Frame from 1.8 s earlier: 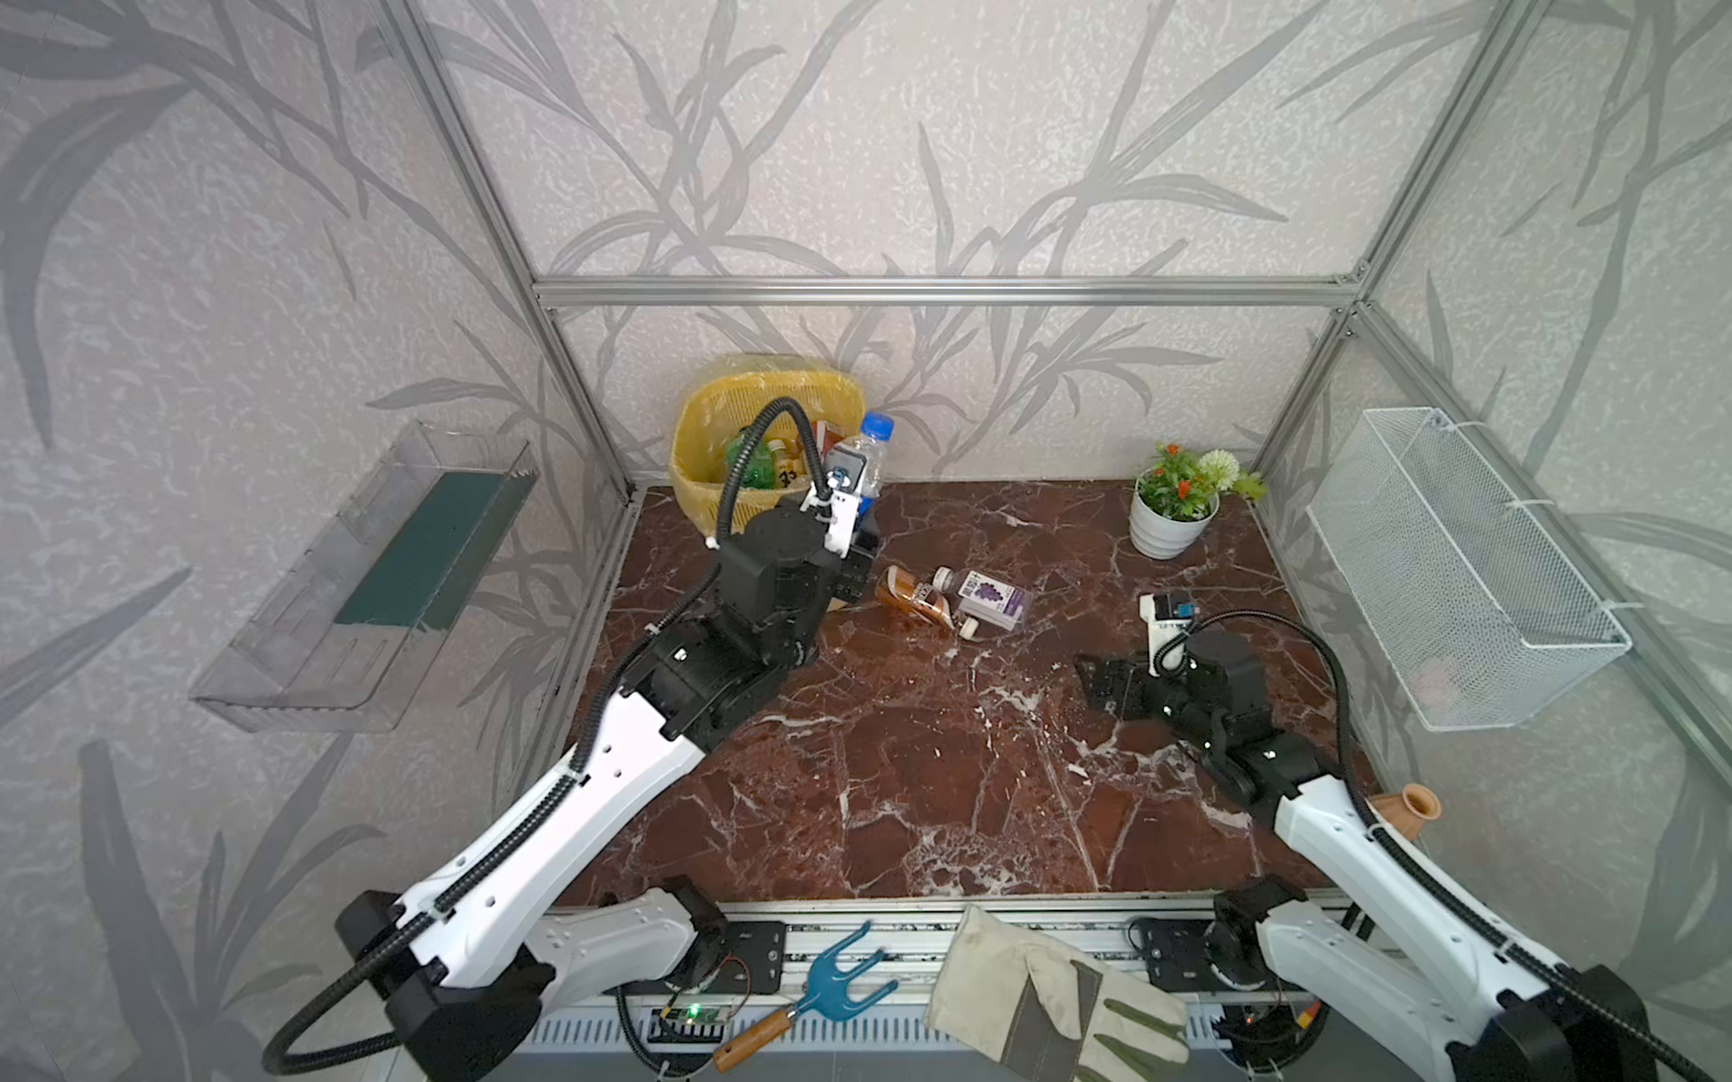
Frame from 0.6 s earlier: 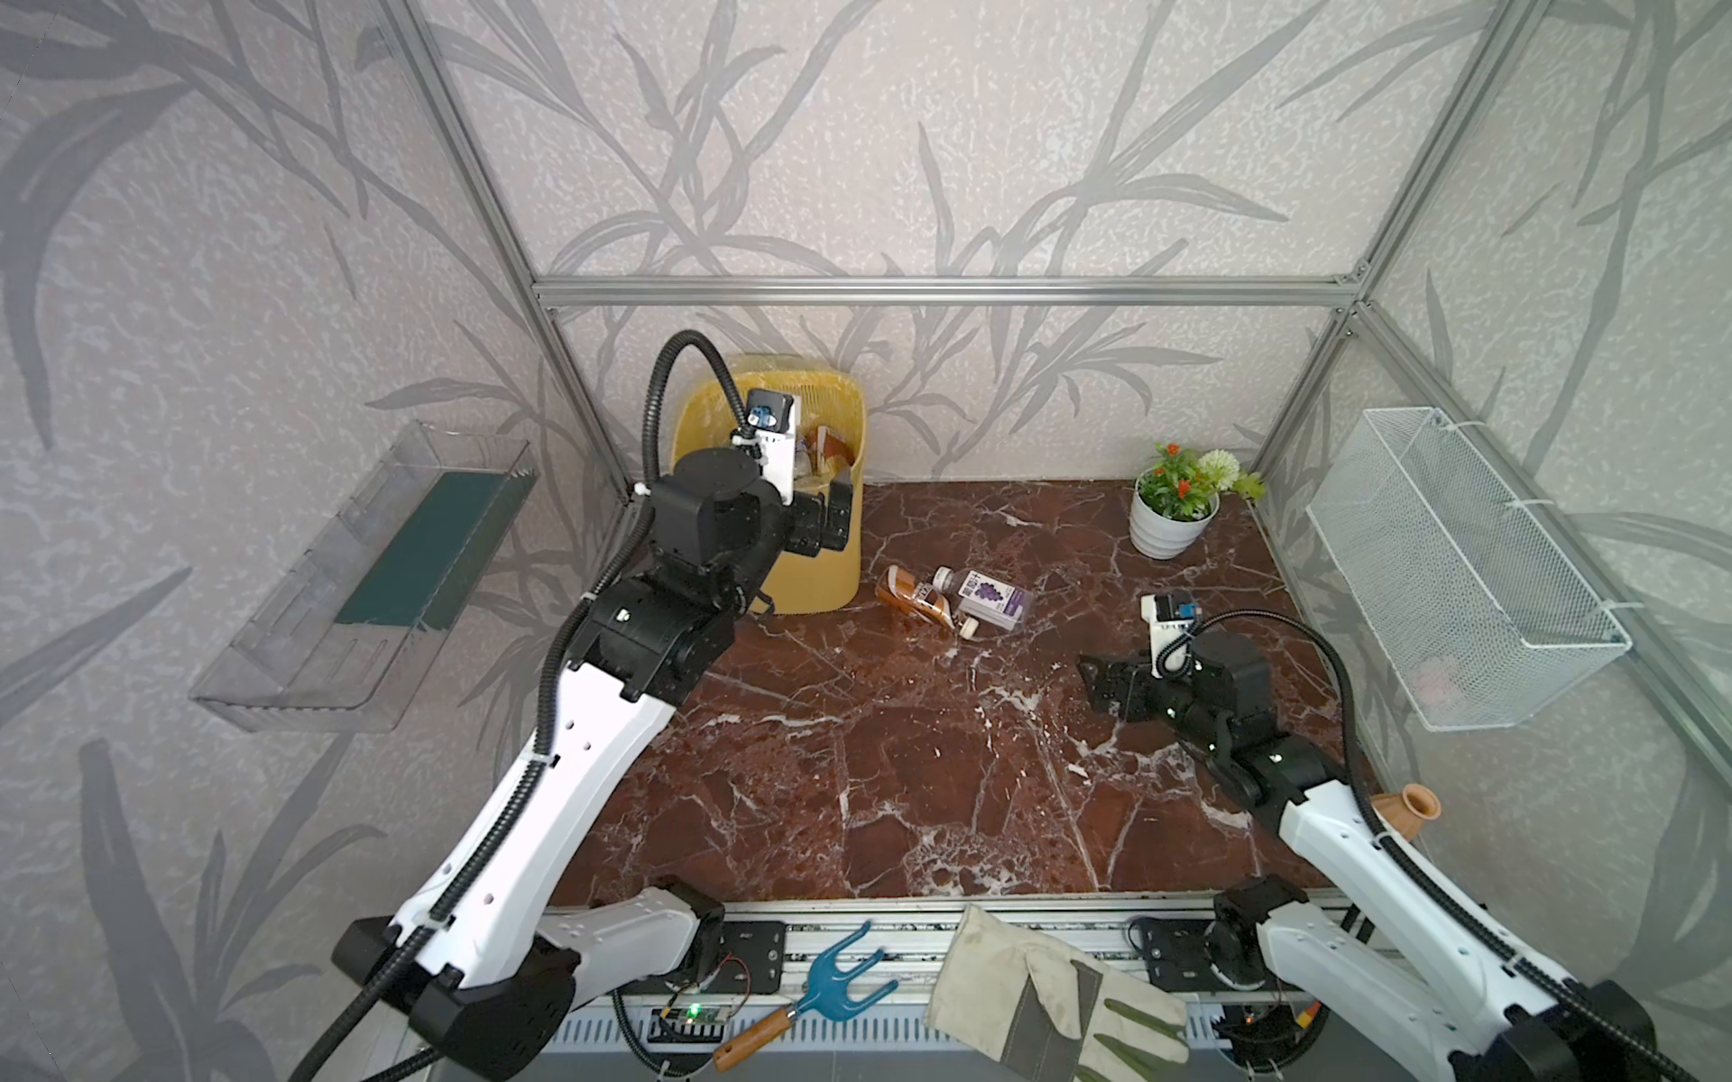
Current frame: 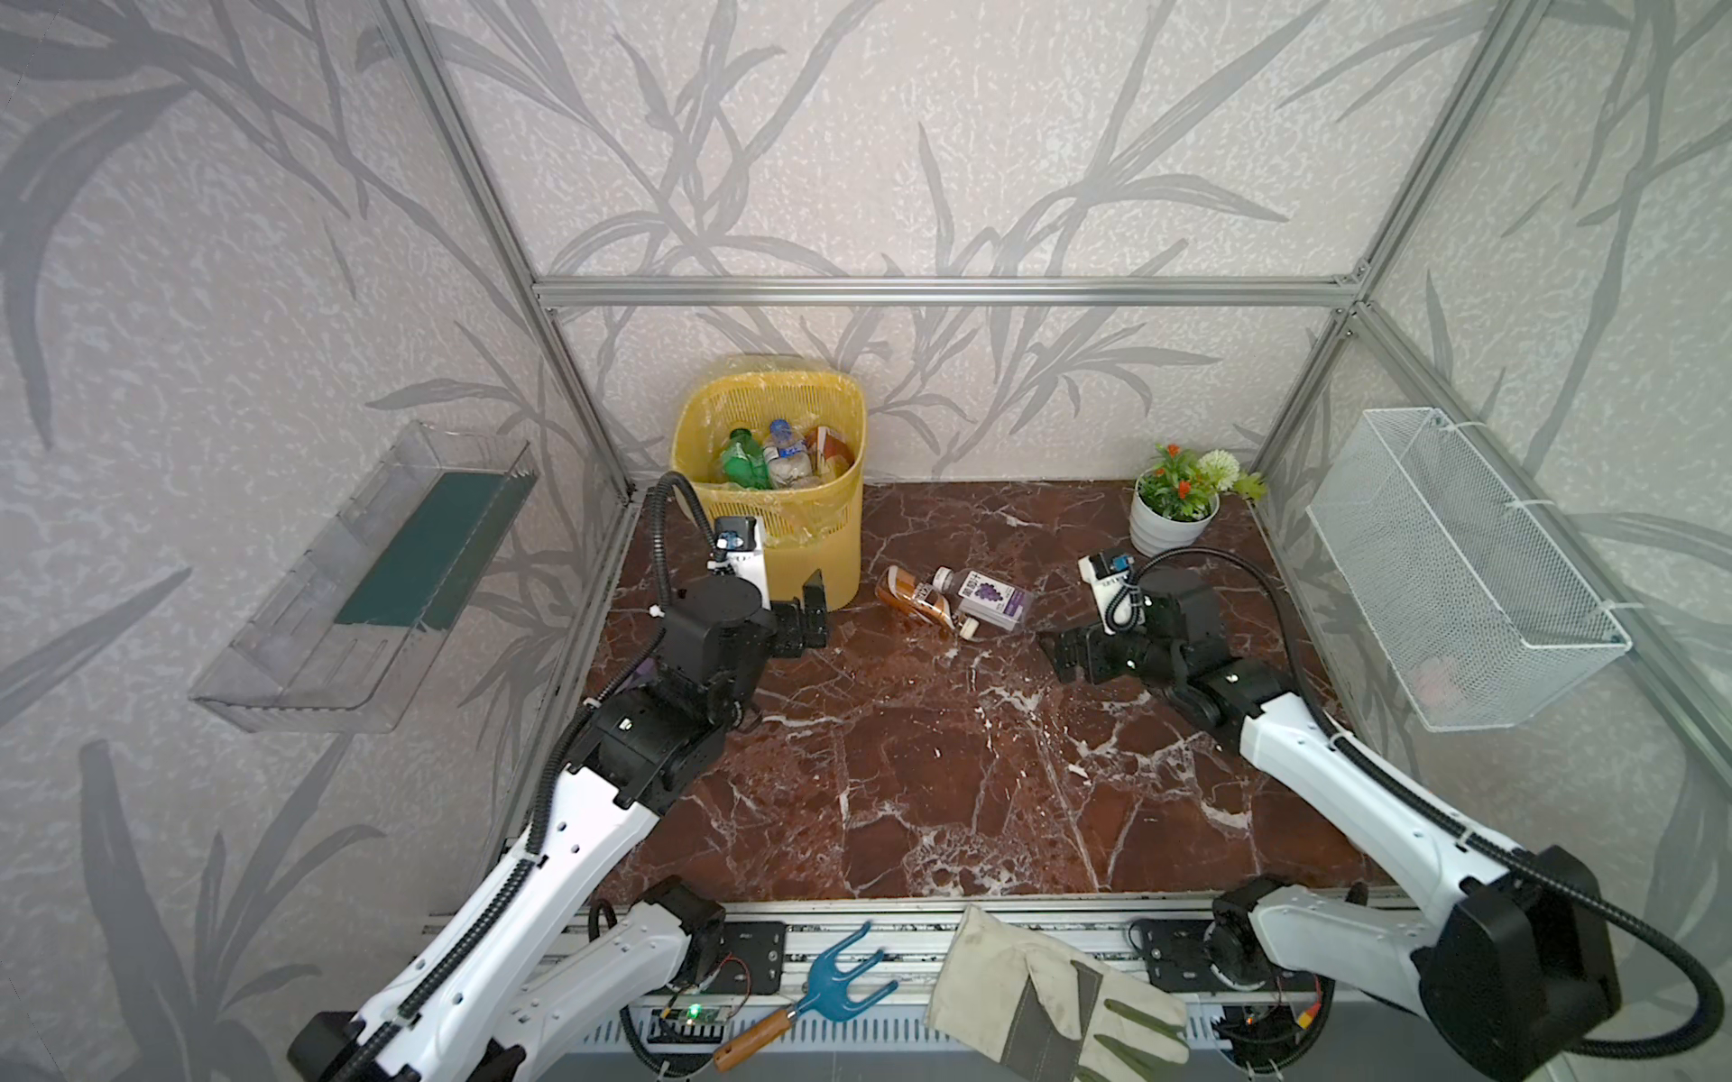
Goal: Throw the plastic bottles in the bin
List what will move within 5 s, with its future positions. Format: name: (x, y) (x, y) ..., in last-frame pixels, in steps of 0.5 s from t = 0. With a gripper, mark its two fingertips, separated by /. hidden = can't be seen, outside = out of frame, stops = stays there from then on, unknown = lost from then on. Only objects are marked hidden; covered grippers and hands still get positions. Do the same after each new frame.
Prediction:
brown and orange bottle: (926, 601) (926, 601) (926, 601) (916, 607) (903, 617) (904, 613) (920, 592) (920, 493) (842, 451) (802, 454) (804, 454)
robot's left gripper: (734, 571)/(819, 574) (684, 628)/(765, 606) (665, 649)/(742, 619) (663, 654)/(740, 624) (661, 657)/(738, 626) (656, 658)/(733, 626) (646, 662)/(723, 626) (644, 670)/(718, 629) (652, 674)/(725, 634) stops
robot's right gripper: (1037, 637)/(1097, 615) (966, 619)/(1016, 579) (919, 622)/(958, 580) (896, 629)/(926, 592) (893, 637)/(915, 608) (891, 638)/(907, 617) (917, 618)/(936, 598) (933, 539)/(956, 517) (813, 405)/(847, 380) (831, 373)/(879, 344) (856, 436)/(886, 418)

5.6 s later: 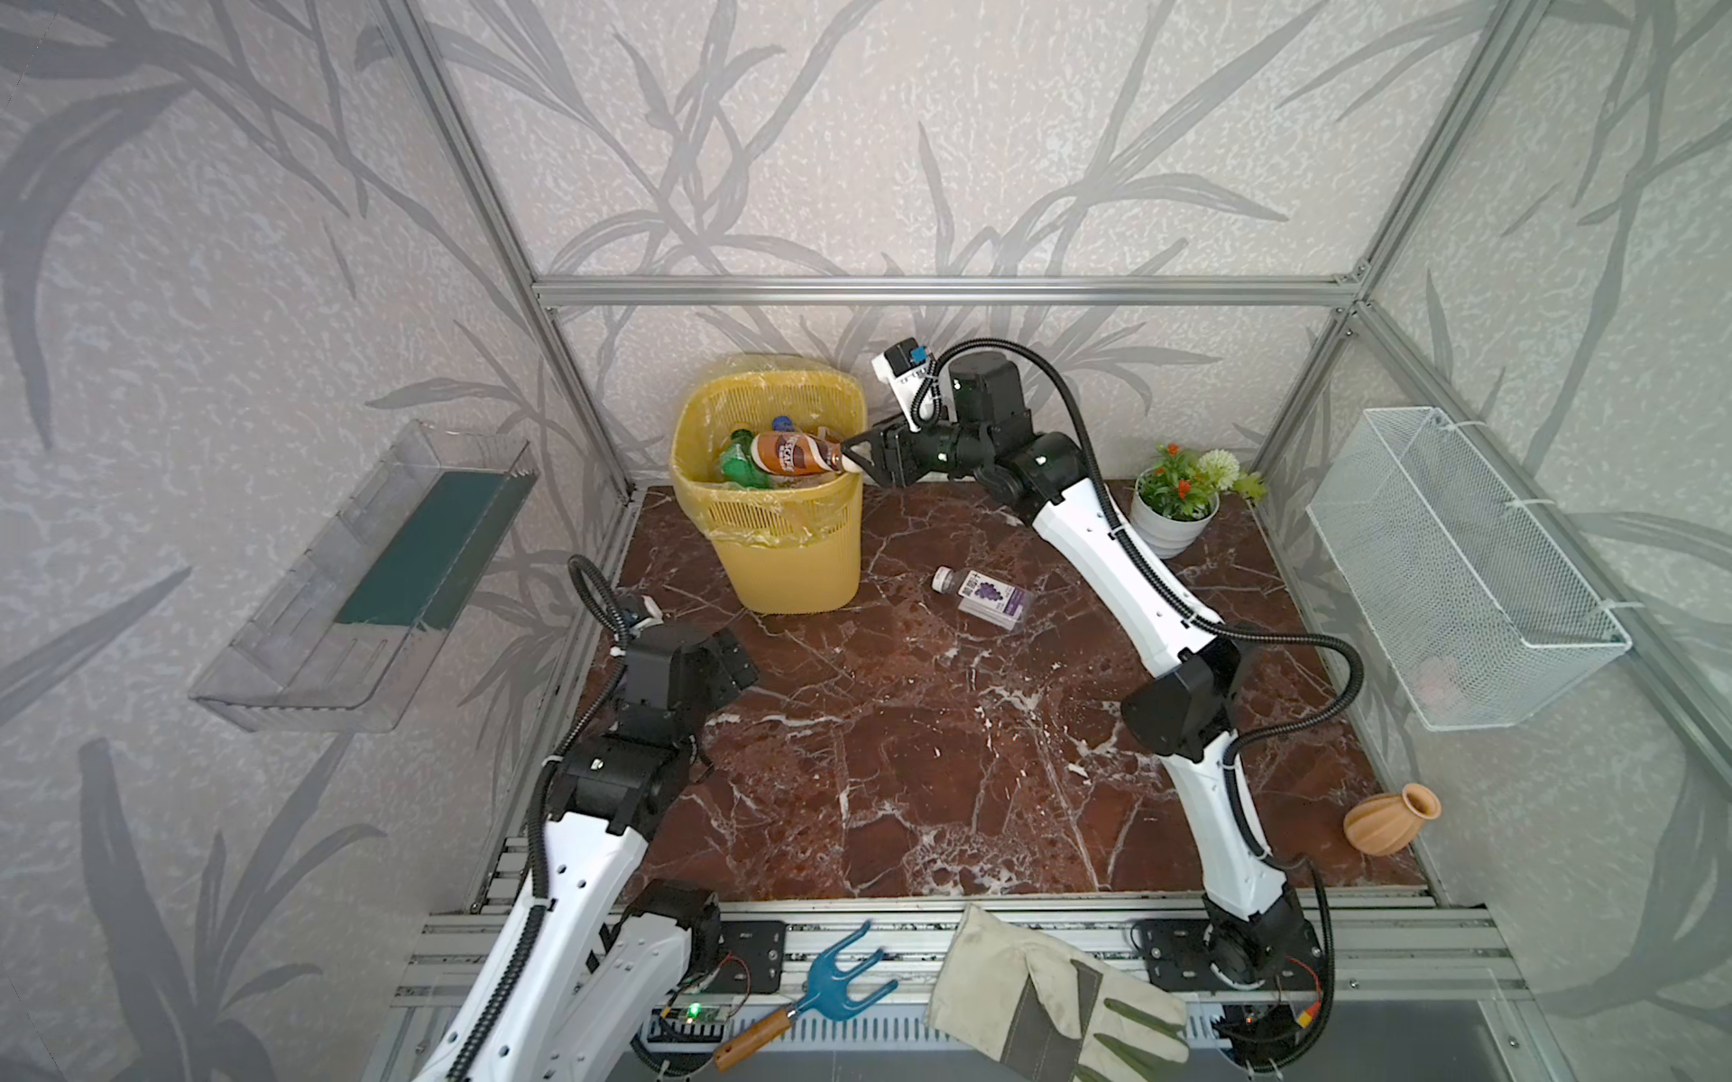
brown and orange bottle: (804, 454) (801, 454) (782, 427) (801, 430) stops
clear bottle with purple label: (985, 598) (985, 598) (985, 598) (985, 598) (985, 598) (984, 598) (980, 598) (982, 602) (986, 532) (947, 445) (823, 418)
robot's right gripper: (839, 447)/(870, 430) (834, 469)/(859, 455) (815, 444)/(832, 438) (791, 431)/(838, 419) (888, 464)/(944, 438) (992, 582)/(1039, 558) (965, 610)/(1000, 577) (971, 620)/(997, 594) (978, 556)/(1009, 541) (954, 457)/(973, 460) (798, 364)/(823, 365)

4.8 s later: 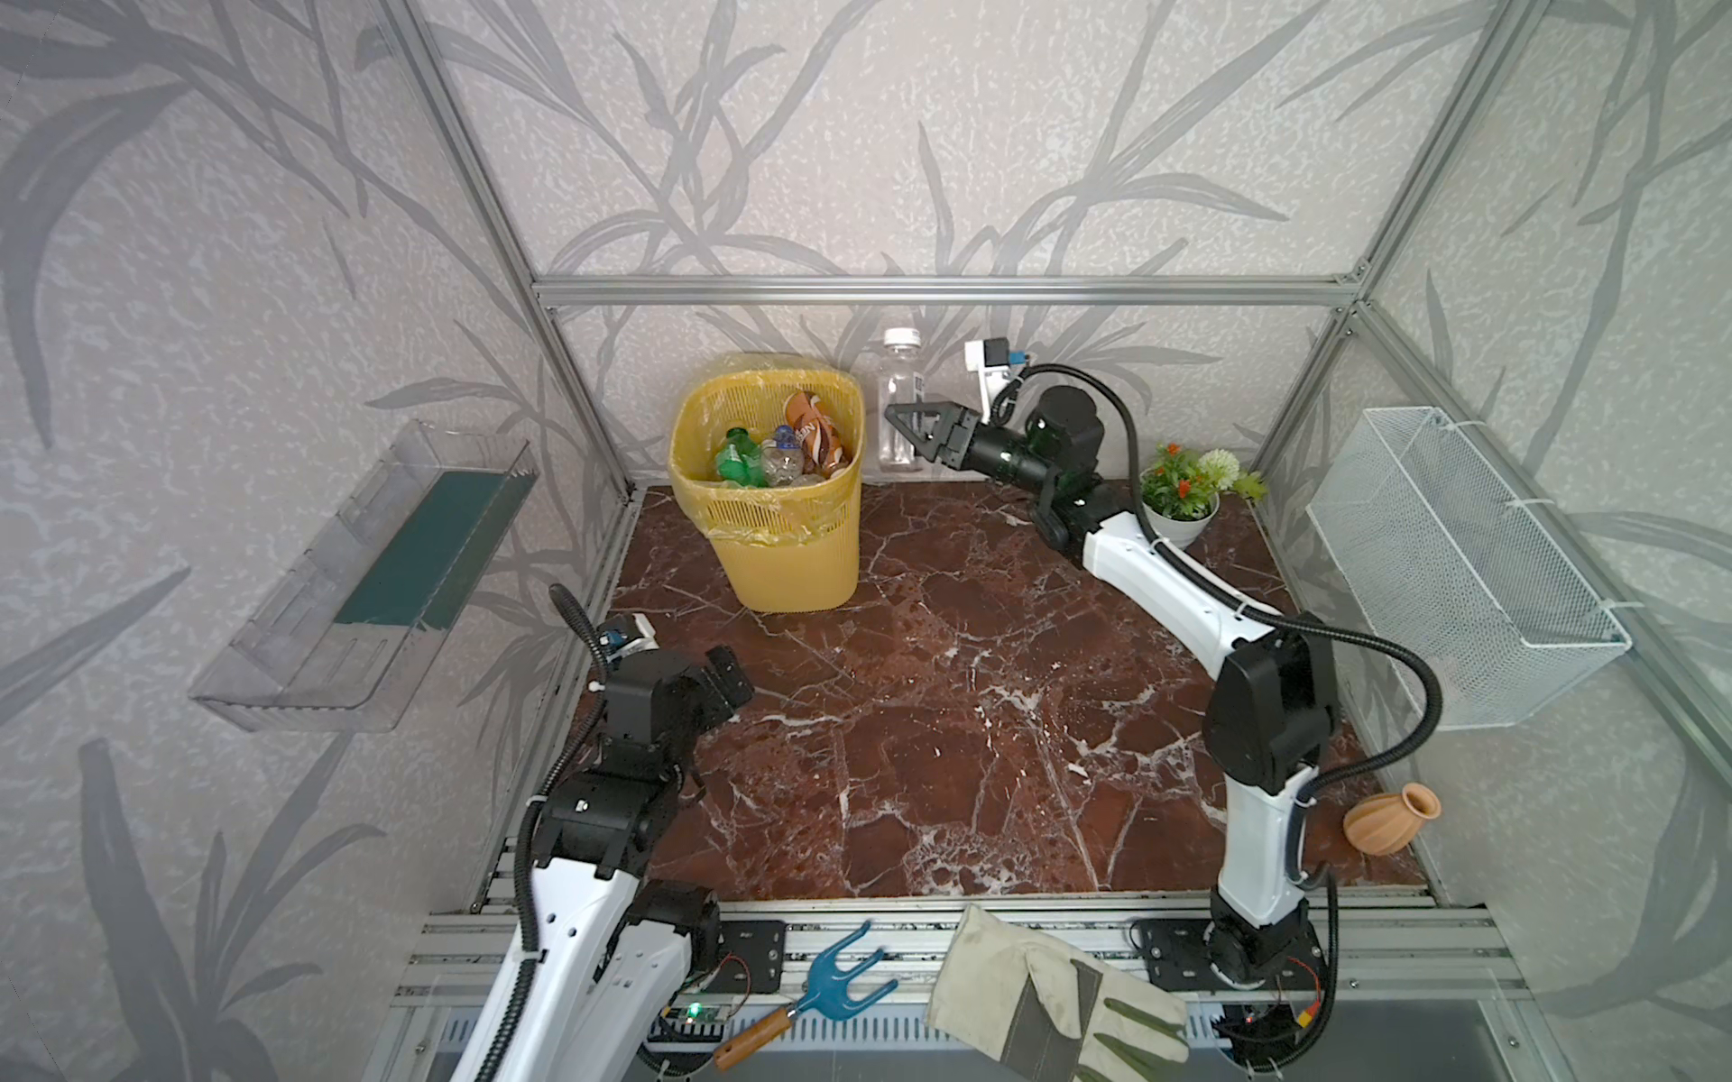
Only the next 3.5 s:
clear bottle with purple label: (901, 400) (733, 438) (756, 436) stops
robot's left gripper: (658, 690)/(729, 651) (663, 697)/(734, 659) (661, 696)/(732, 658) (640, 698)/(713, 657) (622, 678)/(698, 642) (612, 655)/(688, 624) (650, 654)/(719, 635) (665, 642)/(733, 626)
robot's right gripper: (887, 410)/(902, 414) (807, 397)/(839, 407) (866, 376)/(907, 372) (1027, 547)/(1090, 518) (1132, 660)/(1202, 656) (1111, 635)/(1177, 629) stops

